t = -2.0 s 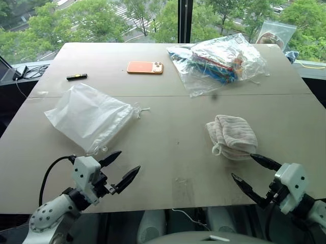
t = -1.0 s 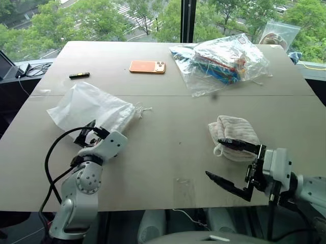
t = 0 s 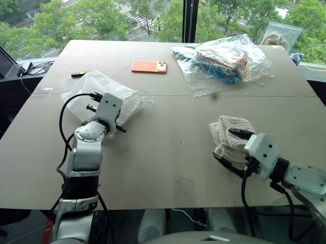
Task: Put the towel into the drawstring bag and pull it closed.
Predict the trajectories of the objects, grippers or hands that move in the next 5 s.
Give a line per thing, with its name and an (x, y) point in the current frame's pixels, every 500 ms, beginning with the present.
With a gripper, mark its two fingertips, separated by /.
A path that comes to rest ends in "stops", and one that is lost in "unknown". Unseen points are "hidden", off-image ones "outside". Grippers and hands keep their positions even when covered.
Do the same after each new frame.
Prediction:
white drawstring bag: (104, 101) (140, 110) (142, 108) (143, 109) (145, 111) (152, 110) (144, 103) (128, 87) (121, 82) (137, 75) (142, 99)
beige ribbed towel: (234, 138) (234, 138) (234, 138) (230, 137) (218, 138) (183, 132) (168, 125) (159, 115) (149, 113) (157, 106) (160, 117)
left gripper: (111, 102)/(115, 104) (148, 109)/(149, 111) (151, 107)/(153, 108) (154, 108)/(155, 109) (155, 109)/(156, 111) (162, 110)/(163, 111) (162, 113)/(163, 114) (159, 114)/(161, 115) (165, 107)/(166, 108) (164, 112)/(165, 114) (171, 123)/(173, 124)
right gripper: (228, 130)/(212, 152) (247, 132)/(232, 153) (245, 130)/(230, 142) (238, 136)/(236, 138) (225, 138)/(223, 140) (188, 133)/(186, 135) (173, 125)/(172, 127) (162, 115)/(160, 116) (153, 115)/(151, 117) (160, 105)/(159, 107) (165, 118)/(164, 120)

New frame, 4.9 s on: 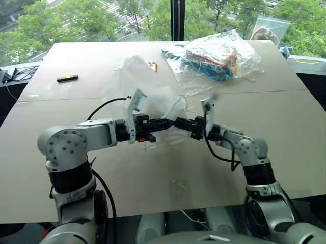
white drawstring bag: (145, 99) (133, 98) (133, 104) (133, 109) (128, 106) (123, 107) (120, 108) (117, 108) stops
beige ribbed towel: (163, 119) (146, 110) (149, 119) (151, 123) (145, 120) (137, 118) (130, 118) (127, 118) (124, 119) (121, 120) (121, 120)
left gripper: (173, 121)/(174, 123) (166, 129)/(167, 131) (166, 123)/(167, 125) (159, 118)/(160, 119) (157, 117)/(158, 118) (150, 119)/(151, 120) (141, 119)/(142, 120) (141, 122)/(143, 123) (134, 127)/(136, 128) (128, 131)/(130, 132) (129, 131)/(131, 132)
right gripper: (168, 119)/(166, 121) (157, 110)/(155, 113) (158, 118)/(156, 121) (170, 115)/(160, 127) (163, 120)/(154, 126) (153, 123)/(146, 127) (167, 111)/(159, 121) (168, 96)/(161, 102) (167, 102)/(160, 110) (168, 106)/(161, 115) (165, 108)/(158, 117)

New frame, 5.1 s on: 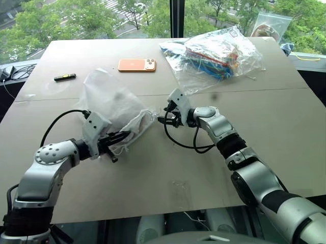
white drawstring bag: (115, 109) (111, 109) (114, 108) (129, 101) (136, 98) (138, 98) (140, 87) (142, 74) (152, 41) (168, 53) (175, 102)
beige ribbed towel: (121, 120) (119, 119) (123, 116) (136, 110) (142, 107) (143, 107) (144, 94) (144, 77) (151, 59) (168, 61) (175, 105)
left gripper: (129, 131)/(131, 132) (131, 132)/(132, 133) (131, 117)/(133, 118) (119, 104)/(125, 106) (118, 117)/(127, 118) (129, 132)/(139, 133) (104, 103)/(111, 104) (71, 68)/(74, 69) (47, 4)/(50, 5) (55, 26)/(58, 27) (112, 98)/(118, 101)
right gripper: (164, 109)/(157, 118) (154, 112)/(152, 114) (178, 100)/(177, 102) (184, 93)/(182, 95) (185, 91)/(184, 93) (185, 93)/(184, 95) (200, 82)/(198, 83) (217, 68)/(215, 69) (260, 4)/(257, 5) (289, 12)/(286, 14) (251, 105)/(245, 109)

